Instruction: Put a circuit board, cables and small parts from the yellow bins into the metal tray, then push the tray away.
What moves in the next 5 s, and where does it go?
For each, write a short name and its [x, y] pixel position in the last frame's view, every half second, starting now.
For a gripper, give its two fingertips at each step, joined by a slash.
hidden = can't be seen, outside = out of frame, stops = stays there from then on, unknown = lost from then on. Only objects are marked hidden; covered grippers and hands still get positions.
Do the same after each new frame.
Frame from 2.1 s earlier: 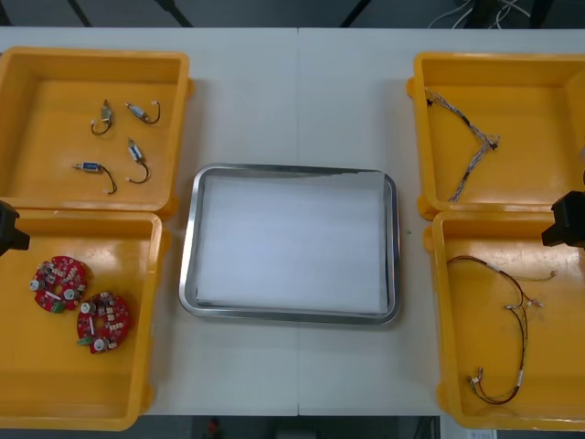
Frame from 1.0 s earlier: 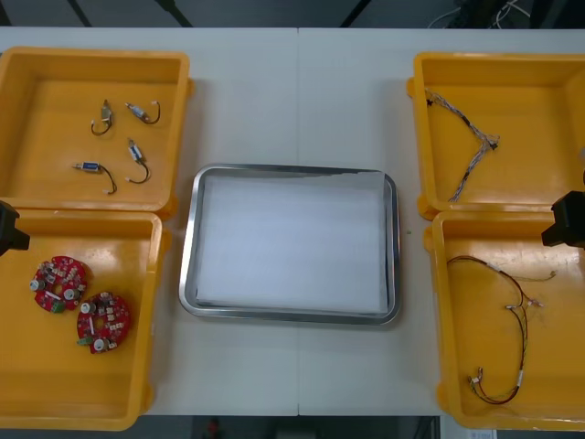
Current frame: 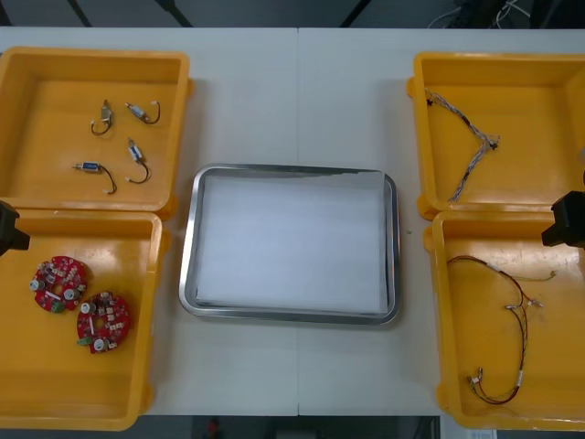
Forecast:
left gripper: [16, 216]/[27, 242] [16, 216]/[27, 242] [16, 216]/[27, 242] [17, 222]/[27, 250] [20, 222]/[32, 248] [23, 226]/[36, 251] [30, 247]/[42, 269] [52, 264]/[59, 286] [65, 264]/[71, 288] [76, 266]/[80, 290] [79, 269]/[83, 288]
right gripper: [544, 240]/[561, 238] [544, 240]/[561, 238] [544, 240]/[561, 238] [541, 252]/[560, 251] [537, 290]/[559, 290] [532, 326]/[556, 327] [522, 349]/[547, 351] [510, 362]/[536, 364] [502, 367]/[529, 370] [498, 371]/[525, 374] [499, 372]/[519, 375]

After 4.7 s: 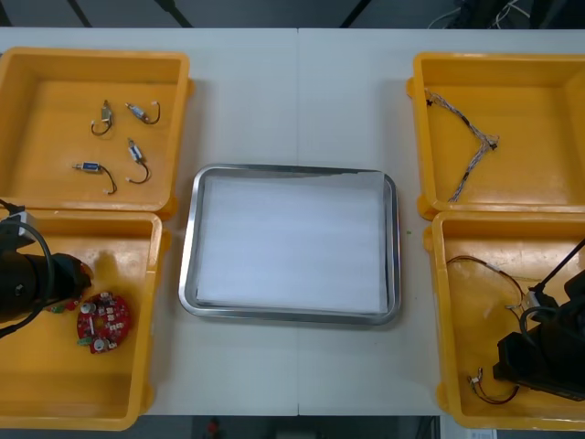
red, black and yellow cable: [508, 363] [506, 362] [505, 359] [506, 348] [513, 327] [520, 284] [527, 245] [538, 210] [541, 194] stops
right gripper: [495, 372]/[523, 376] [501, 371]/[517, 374] [507, 368]/[513, 370] [514, 356]/[520, 358] [526, 336]/[532, 338] [537, 295]/[543, 297] [547, 257]/[553, 259] [561, 219]/[568, 221] [567, 201]/[573, 203] stops

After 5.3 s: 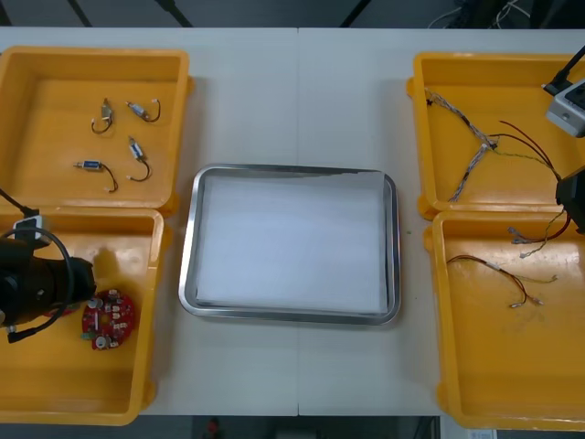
red round circuit board: [64, 288] [52, 276] [39, 265] [56, 253] [115, 240] [175, 236] [219, 255] [235, 264] [238, 266] stops
red, black and yellow cable: [538, 192] [538, 192] [538, 192] [538, 192] [538, 192] [538, 192] [538, 192] [538, 192] [538, 192] [538, 192] [490, 213]
left gripper: [84, 279]/[86, 289] [73, 267]/[75, 277] [62, 255]/[63, 265] [77, 242]/[80, 252] [133, 227]/[137, 236] [190, 220]/[195, 228] [230, 238]/[236, 244] [243, 244]/[251, 252] [238, 236]/[251, 247] [227, 222]/[248, 236] [177, 180]/[178, 200]
right gripper: [565, 198]/[571, 200] [565, 198]/[571, 200] [565, 198]/[571, 200] [565, 198]/[571, 200] [565, 198]/[571, 200] [565, 198]/[571, 200] [565, 198]/[571, 200] [565, 198]/[571, 200] [565, 198]/[571, 200] [565, 198]/[571, 200] [520, 219]/[525, 218]

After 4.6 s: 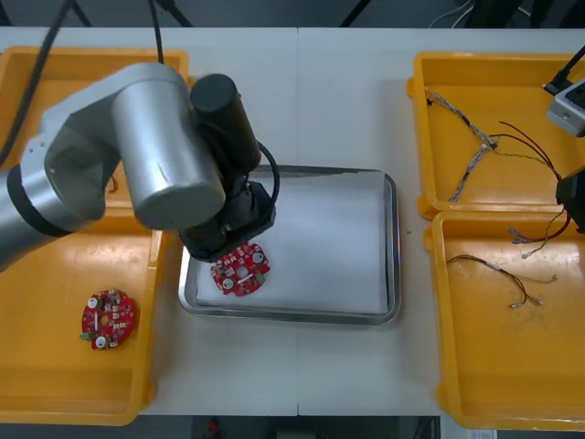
red, black and yellow cable: [538, 192] [478, 219] [418, 245] [368, 262] [336, 274] [328, 279] stops
small blue solenoid with wire: [97, 171] [97, 171] [97, 171] [97, 171] [97, 171] [97, 171] [97, 171] [97, 171] [97, 171] [90, 169] [82, 167]
left gripper: [225, 219]/[247, 234] [165, 170]/[161, 191] [104, 121]/[76, 148] [66, 100]/[39, 130] [51, 97]/[31, 128] [74, 119]/[54, 148] [98, 141]/[78, 168] [100, 147]/[82, 173] [102, 153]/[85, 178] [96, 154]/[82, 175] [88, 154]/[77, 169]
right gripper: [565, 198]/[571, 200] [508, 224]/[514, 223] [452, 249]/[457, 245] [394, 260]/[397, 254] [353, 267]/[355, 260] [341, 274]/[344, 260] [340, 274]/[345, 248] [367, 251]/[377, 228] [416, 207]/[438, 195] [446, 183]/[474, 180] [470, 164]/[504, 170]

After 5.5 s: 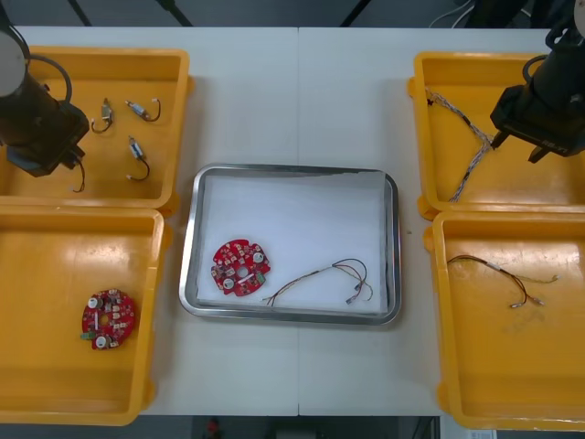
small blue solenoid with wire: [73, 165] [75, 147] [88, 139] [149, 166] [211, 193] [236, 206] [234, 211] stops
white and blue wire bundle: [473, 165] [473, 165] [473, 165] [473, 165] [473, 165] [472, 166] [468, 166] [481, 152] [493, 140] [504, 130] [487, 127]
left gripper: [80, 154]/[72, 164] [85, 135]/[76, 145] [101, 126]/[91, 136] [160, 152]/[150, 161] [219, 178]/[210, 187] [242, 192]/[233, 201] [240, 196]/[231, 205] [242, 193]/[224, 210] [231, 183]/[206, 204] [216, 173]/[185, 194] [180, 143]/[143, 161]
right gripper: [495, 145]/[533, 160] [475, 155]/[508, 170] [458, 164]/[488, 179] [452, 169]/[482, 184] [447, 174]/[476, 189] [452, 179]/[467, 187] [456, 179]/[463, 183] [477, 161]/[484, 164] [494, 146]/[501, 148] [509, 133]/[515, 134] [491, 131]/[498, 131]

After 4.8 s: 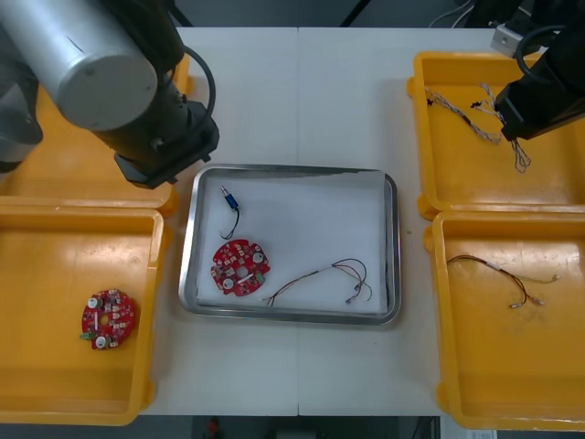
white and blue wire bundle: [505, 127] [455, 138] [392, 188] [356, 206] [333, 218] [328, 221] stops
small silver solenoid with wire: hidden hidden [103, 116] [103, 116] [103, 116] [103, 116] [103, 116] [104, 116] [106, 115] [100, 112] [88, 100]
left gripper: [207, 159]/[173, 181] [144, 122]/[107, 138] [113, 103]/[79, 121] [104, 91]/[72, 107] [103, 87]/[72, 102] [113, 97]/[85, 109] [118, 104]/[92, 115] [116, 107]/[96, 115] [112, 109]/[100, 114] [106, 106]/[95, 110] [98, 96]/[87, 102]
right gripper: [507, 130]/[514, 131] [462, 143]/[468, 142] [401, 190]/[406, 185] [366, 209]/[369, 203] [344, 223]/[347, 213] [343, 232]/[348, 212] [360, 211]/[371, 187] [405, 177]/[425, 158] [460, 148]/[488, 136] [499, 140]/[539, 135] [527, 160]/[570, 162]

